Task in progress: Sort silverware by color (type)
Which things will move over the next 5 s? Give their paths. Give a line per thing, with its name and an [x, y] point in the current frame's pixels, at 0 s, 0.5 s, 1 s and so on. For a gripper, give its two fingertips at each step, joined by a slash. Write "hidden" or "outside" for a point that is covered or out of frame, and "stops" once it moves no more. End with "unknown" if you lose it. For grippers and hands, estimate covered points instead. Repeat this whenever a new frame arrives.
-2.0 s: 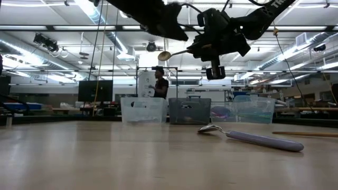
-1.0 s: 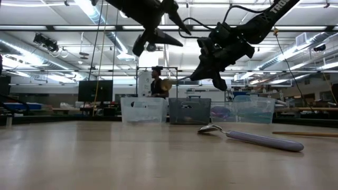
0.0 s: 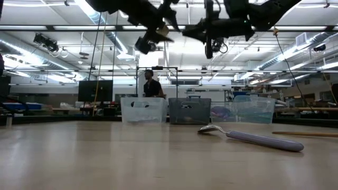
gold spoon with grey handle: [180, 31] hidden hidden hidden hidden [188, 3] [187, 15] [186, 27] [184, 38] [181, 49] [174, 58]
robot's left gripper: [173, 42]/[179, 33] [180, 15]/[183, 5] outside outside outside [185, 1]/outside [191, 14]/[191, 12] [192, 27]/[193, 25] [190, 42]/[190, 40] [184, 51]/[185, 49] [177, 57]/[178, 56]
robot's right gripper: [182, 35]/[182, 35] [190, 9]/[190, 10] outside/[187, 0] outside outside/[184, 0] outside/[184, 4] [187, 7]/[186, 22] [191, 25]/[192, 40] [192, 28]/[193, 42] [204, 51]/[207, 64] [204, 57]/[209, 68]

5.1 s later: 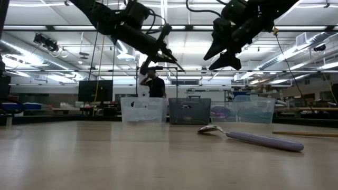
gold spoon with grey handle: [173, 60] [177, 72] [181, 85] [183, 96] [182, 104] [180, 112] [180, 120] stops
dark grey plastic bin: [190, 111] [190, 111] [190, 111] [190, 111] [187, 111] [182, 111] stops
robot's left gripper: [177, 61]/[177, 59] [183, 77]/[184, 76] [187, 90]/[188, 90] [181, 99]/[182, 99] [181, 109]/[182, 109] [180, 110]/[183, 109] [183, 96]/[188, 94] [180, 86]/[185, 83] [193, 69]/[199, 63] [199, 59]/[209, 51] [206, 44]/[218, 35]
robot's right gripper: [204, 59]/[209, 69] [207, 66]/[212, 75] [207, 64]/[211, 73] [208, 65]/[212, 74] [208, 65]/[213, 74] [208, 66]/[213, 75] [211, 66]/[216, 75] [219, 57]/[223, 65] [225, 54]/[229, 61] [230, 57]/[233, 64] [229, 45]/[231, 56]

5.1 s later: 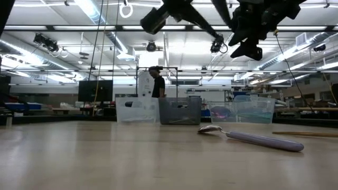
silver spoon with lavender handle: [251, 138] [251, 138] [251, 138] [251, 138] [252, 137] [242, 137] [240, 137] [240, 134] [216, 134] [186, 136] [174, 136]
robot's left gripper: [217, 37]/[230, 27] [258, 67]/[269, 54] [248, 49]/[258, 38] [214, 113]/[228, 106] [214, 127]/[228, 122] [200, 128]/[215, 124] [199, 110]/[214, 107] [224, 131]/[239, 126] [181, 138]/[197, 137] [169, 135]/[184, 136] [179, 140]/[181, 140]
robot's right gripper: [229, 45]/[231, 56] [243, 45]/[244, 58] [256, 40]/[254, 54] [257, 33]/[253, 48] [254, 36]/[250, 50] [253, 36]/[249, 49] [252, 36]/[248, 49] stops

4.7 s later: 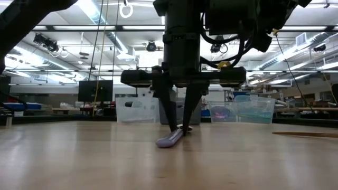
silver spoon with lavender handle: [174, 136] [174, 135] [172, 117] [154, 85] [149, 65] [146, 69] [144, 84] [142, 102] [140, 112] [138, 116] [138, 118]
robot's left gripper: [173, 137]/[183, 138] [183, 133]/[184, 133] [181, 119]/[183, 119] [162, 90]/[163, 90] [157, 64]/[158, 64] [149, 70]/[150, 70] [147, 82]/[148, 83] [147, 99]/[148, 99] [142, 111]/[142, 111] [140, 113]/[141, 113] [137, 113]/[141, 114]
robot's right gripper: [250, 34]/[246, 48] [249, 36]/[246, 49] [249, 35]/[245, 48] [247, 39]/[245, 51] [255, 50]/[255, 60] [241, 45]/[241, 55] [239, 50]/[241, 59] [237, 54]/[240, 62] stops

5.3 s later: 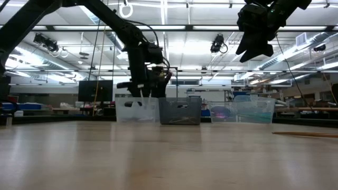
robot's left gripper: [141, 107]/[147, 106] [160, 86]/[164, 85] [176, 80]/[180, 77] [198, 65]/[203, 60] [215, 41]/[219, 32] [209, 1]/outside outside outside outside outside outside
robot's right gripper: [237, 55]/[241, 62] [237, 55]/[240, 62] [246, 48]/[247, 59] [255, 26]/[253, 41] [269, 24]/[268, 42] [289, 35]/[291, 51] [326, 48]/[326, 65] outside outside outside outside

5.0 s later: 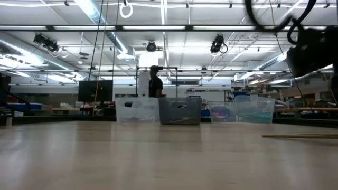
all-gold spoon: [313, 137] [311, 97] hidden hidden [318, 2] [305, 3] [282, 4] [273, 5] [270, 6] [268, 9] [268, 12]
robot's left gripper: outside [169, 20]/[175, 7] [165, 27]/[171, 13] outside outside outside outside outside outside outside [239, 26]/[240, 25]
robot's right gripper: outside outside outside outside outside outside outside outside outside outside [232, 3]/[234, 11]

